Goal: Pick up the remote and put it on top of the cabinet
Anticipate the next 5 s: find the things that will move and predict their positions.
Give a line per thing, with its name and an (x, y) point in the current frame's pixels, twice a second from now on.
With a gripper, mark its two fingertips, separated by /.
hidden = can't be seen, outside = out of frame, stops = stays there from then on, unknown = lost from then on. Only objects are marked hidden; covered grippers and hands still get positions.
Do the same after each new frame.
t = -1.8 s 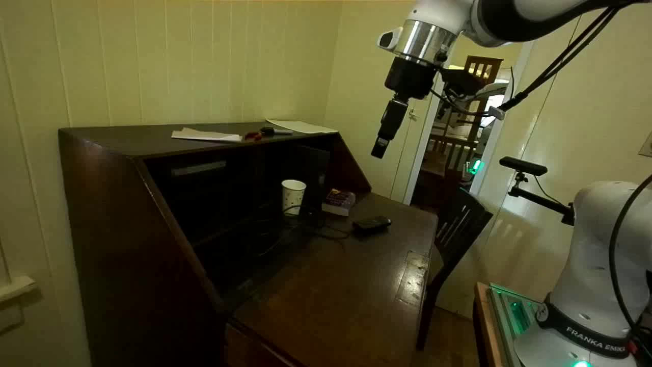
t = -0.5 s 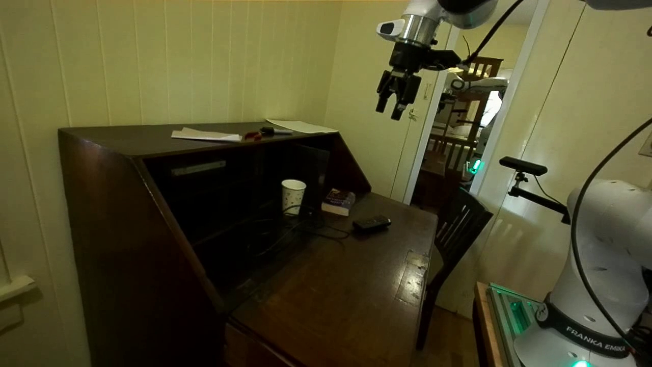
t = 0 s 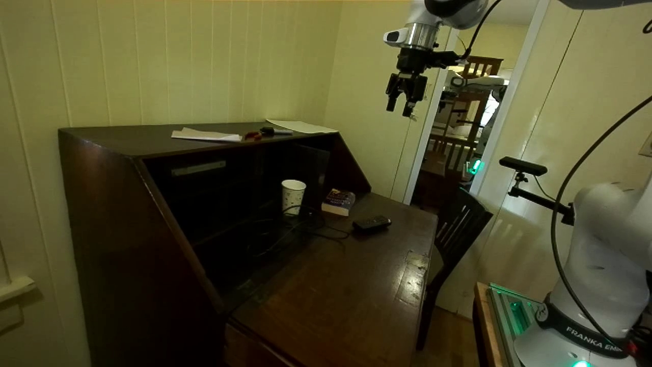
gripper: (391, 111)/(406, 116) (397, 128)/(417, 133) (416, 152)/(437, 157) (414, 154)/(438, 160) (420, 174)/(440, 181) (419, 180)/(438, 187) (404, 205)/(423, 215) (387, 209)/(402, 224) (387, 208)/(403, 220) (388, 206)/(405, 216) (384, 214)/(401, 224)

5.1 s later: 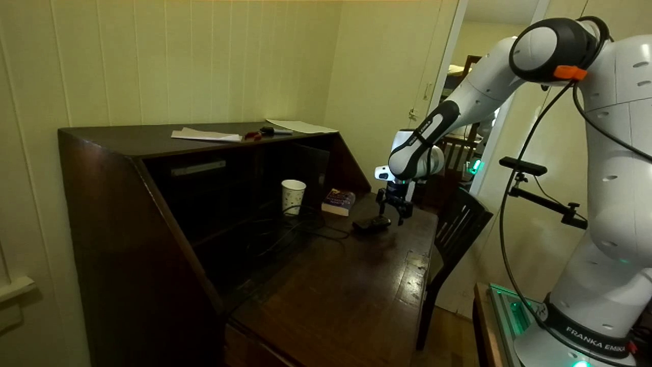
black remote control: (372, 224) (372, 224) (372, 224) (371, 219) (362, 197) (357, 186) (325, 171) (292, 148) (286, 146) (271, 138) (255, 130)
gripper: (383, 214)/(400, 224) (377, 215)/(394, 226) (377, 219)/(388, 226) (379, 218)/(391, 224) (371, 195)/(383, 202) (373, 189)/(386, 195) (338, 173)/(345, 183) (310, 153)/(314, 162) (311, 155)/(314, 165) (297, 136)/(297, 143) (285, 134)/(282, 140)

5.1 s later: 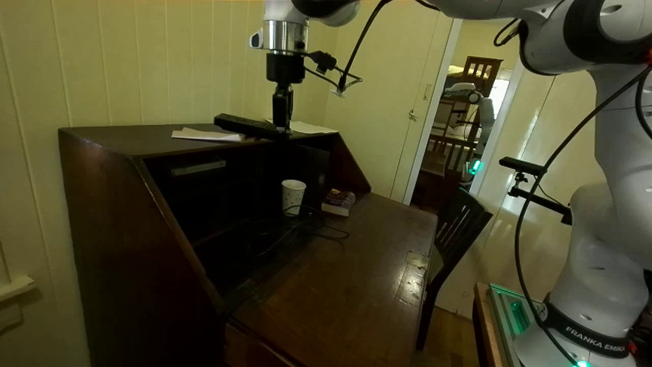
black remote control: (251, 127) (230, 124) (201, 117) (185, 115) (183, 120) (182, 121) (187, 122) (185, 124) (168, 127) (162, 122) (156, 117)
gripper: (286, 135)/(282, 142) (269, 135)/(262, 141) (236, 132)/(222, 136) (221, 131)/(202, 134) (219, 140)/(200, 143) (218, 141)/(199, 142) (222, 140)/(203, 141) (222, 143)/(203, 145) (207, 148)/(188, 151) (194, 143)/(174, 145) (194, 141)/(173, 143)

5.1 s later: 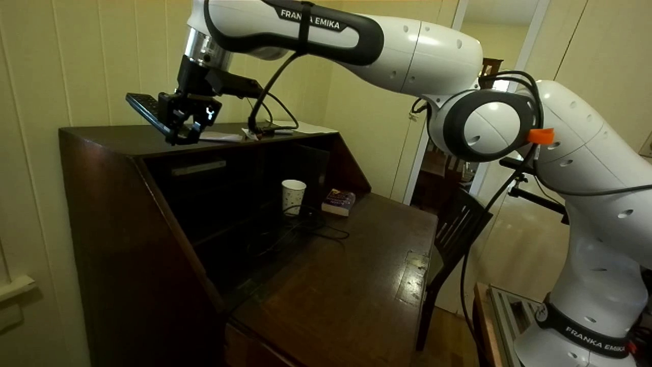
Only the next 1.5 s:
black remote control: (154, 116) (161, 121) (166, 124) (167, 124)

